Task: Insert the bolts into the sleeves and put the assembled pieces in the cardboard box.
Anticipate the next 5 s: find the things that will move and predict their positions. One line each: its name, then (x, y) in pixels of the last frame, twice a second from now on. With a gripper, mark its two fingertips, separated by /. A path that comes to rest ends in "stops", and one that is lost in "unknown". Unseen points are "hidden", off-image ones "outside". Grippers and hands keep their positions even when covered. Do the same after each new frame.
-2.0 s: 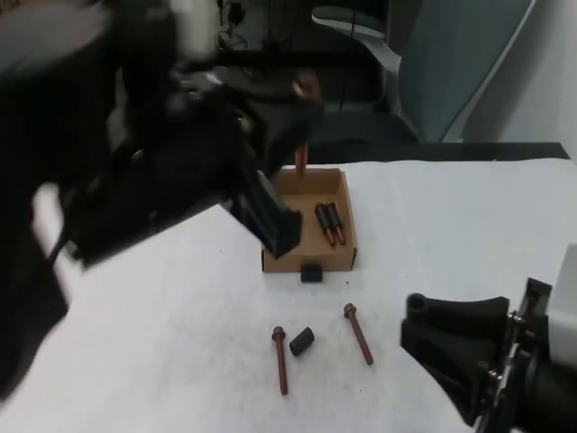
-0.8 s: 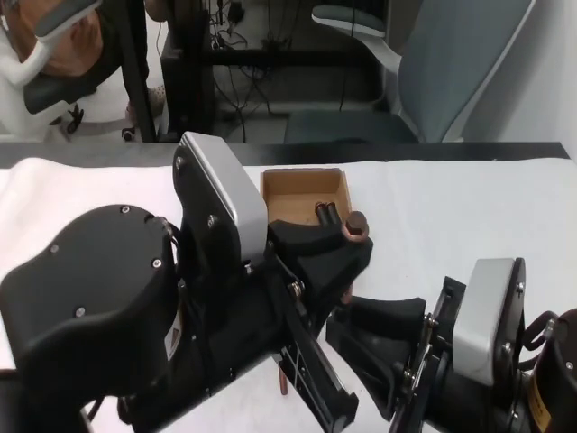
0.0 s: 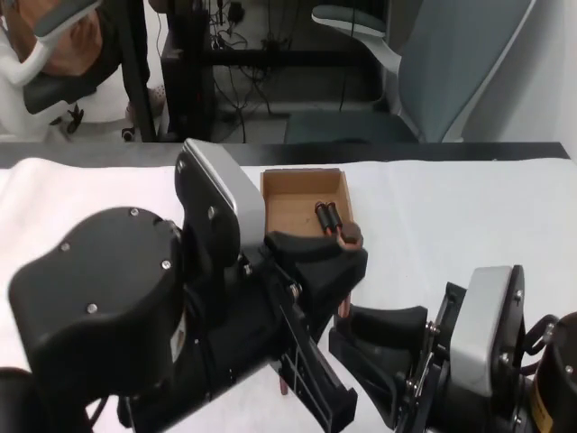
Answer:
copper-colored bolt: (348, 269) (351, 302) (375, 270) (374, 191) hidden hidden hidden hidden hidden hidden hidden
black sleeve: (343, 323) (349, 313) (375, 264) (373, 182) hidden hidden hidden hidden hidden hidden hidden
left gripper: (343, 243)/(363, 256) (336, 256)/(381, 306) (318, 279)/(367, 347) (291, 308)/(325, 334) (278, 336)/(309, 316) (282, 354)/(314, 324) (287, 368)/(318, 340) (282, 366)/(315, 342) (273, 354)/(308, 334) (281, 359)/(313, 335) (288, 361)/(310, 343)
right gripper: (331, 336)/(352, 311) (338, 322)/(359, 300) (363, 269)/(384, 253) (362, 186)/(379, 173) (328, 176)/(342, 167) (311, 206)/(324, 199) (307, 226)/(322, 218) (318, 166)/(337, 156) (338, 54)/(362, 41) (376, 87)/(407, 78) (403, 177)/(445, 177)

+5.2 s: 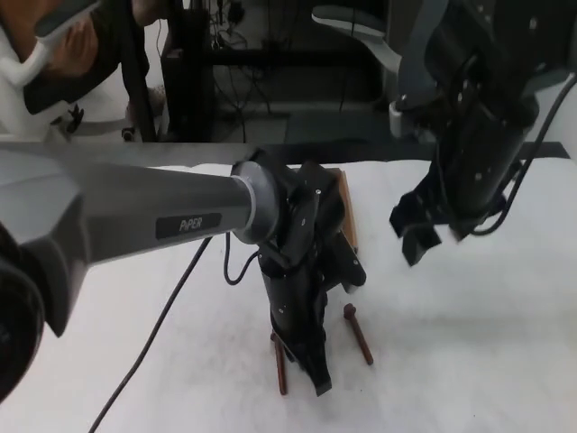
copper-colored bolt: (358, 334) (358, 334) (358, 334) (359, 332) (352, 292) (332, 242) (309, 252) (287, 261) (282, 278) (281, 295) (264, 290)
black sleeve: hidden hidden (257, 196) (236, 246) (246, 309) (258, 341) (266, 325) (275, 309) hidden hidden (252, 273)
left gripper: (291, 358)/(307, 344) (287, 220)/(299, 221) (252, 195)/(267, 209) (231, 246)/(249, 264) (242, 308)/(258, 328) (253, 339)/(271, 358) (262, 324)/(281, 341) (271, 309)/(292, 324) (274, 310)/(295, 326) (275, 316)/(296, 334) (259, 285)/(278, 299)
right gripper: (413, 227)/(460, 233) (391, 273)/(431, 293) (363, 293)/(386, 327) (349, 311)/(369, 325) (345, 296)/(359, 289) (325, 247)/(341, 232) (300, 259)/(318, 242) (275, 271)/(295, 252) (268, 285)/(290, 262) (267, 300)/(290, 273) (287, 301)/(317, 268)

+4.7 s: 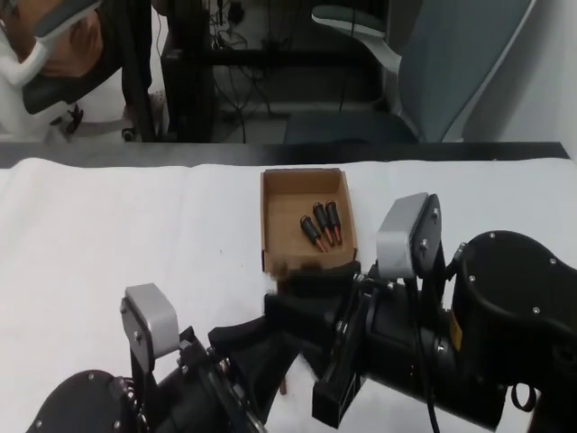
copper-colored bolt: (280, 302) (256, 275) (279, 154) (287, 167) (296, 180) (298, 192) (299, 205) (301, 217) hidden (300, 219) hidden
black sleeve: hidden (254, 265) (279, 147) (288, 160) (296, 173) hidden hidden hidden hidden (299, 229) hidden
left gripper: (276, 318)/(297, 336) (251, 259)/(269, 271) (273, 138)/(287, 149) (281, 148)/(293, 161) (288, 158)/(300, 174) (275, 150)/(289, 164) (261, 142)/(277, 154) (248, 133)/(266, 144) (251, 133)/(269, 146) (252, 134)/(272, 147) (254, 135)/(275, 148)
right gripper: (266, 306)/(290, 278) (301, 298)/(333, 262) (325, 286)/(348, 257) (320, 289)/(333, 255) (314, 292)/(317, 253) (319, 293)/(321, 258) (323, 294)/(325, 263) (328, 295)/(328, 268) (310, 310)/(313, 280) stops

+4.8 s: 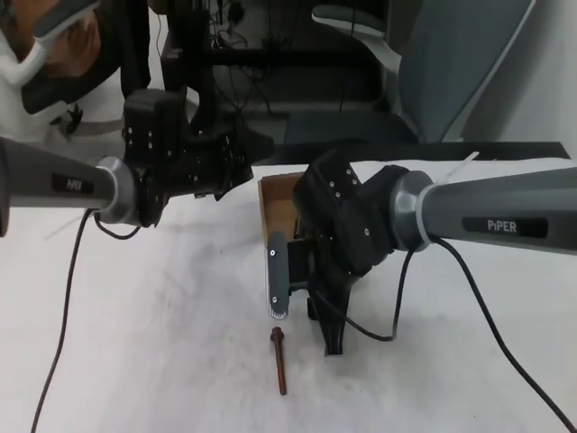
black sleeve: hidden (312, 281) (310, 281) (304, 268) (325, 269) (365, 279) (404, 289) (404, 288) (396, 286) (382, 288) (366, 291)
left gripper: (252, 134)/(273, 147) (258, 137)/(278, 150) (263, 141)/(280, 158) (281, 153)/(279, 185) (275, 200)/(278, 230) (251, 271)/(277, 286) (228, 342)/(275, 343) (239, 345)/(279, 345) (267, 335)/(287, 336) (296, 278)/(312, 283) (325, 210)/(342, 219)
right gripper: (312, 316)/(314, 286) (317, 300)/(318, 276) (317, 292)/(317, 273) (309, 279)/(312, 260) (329, 283)/(334, 264) (367, 296)/(375, 277) (405, 310)/(416, 291) (405, 309)/(417, 289) (397, 308)/(408, 288) (381, 311)/(393, 289) (363, 315)/(375, 291)

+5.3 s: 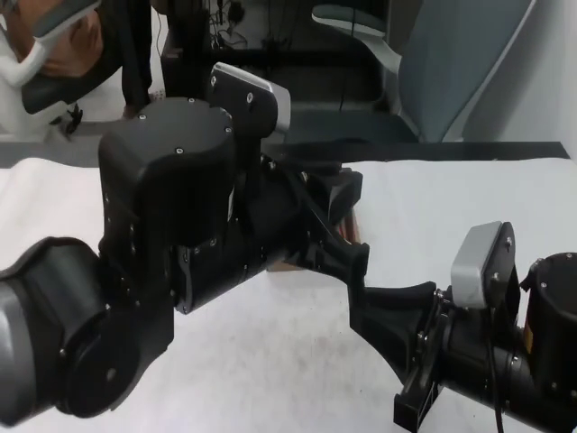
copper-colored bolt: hidden hidden hidden (355, 262) hidden hidden hidden hidden (272, 225) stops
black sleeve: (357, 293) (357, 288) (356, 275) (356, 260) hidden hidden hidden hidden (272, 216) stops
left gripper: (342, 169)/(360, 181) (344, 171)/(363, 185) (340, 190)/(373, 216) (334, 217)/(388, 260) outside outside outside outside (0, 230)/(34, 226) (0, 271)/(46, 270) (0, 331)/(66, 331)
right gripper: (352, 318)/(365, 292) (351, 312)/(365, 286) (350, 297)/(365, 273) (340, 269)/(355, 249) (313, 248)/(326, 231) (287, 227)/(298, 214) (309, 200)/(327, 189) (406, 165)/(441, 153) (503, 129)/(554, 117) (521, 239)/(575, 233) (516, 340)/(575, 338)

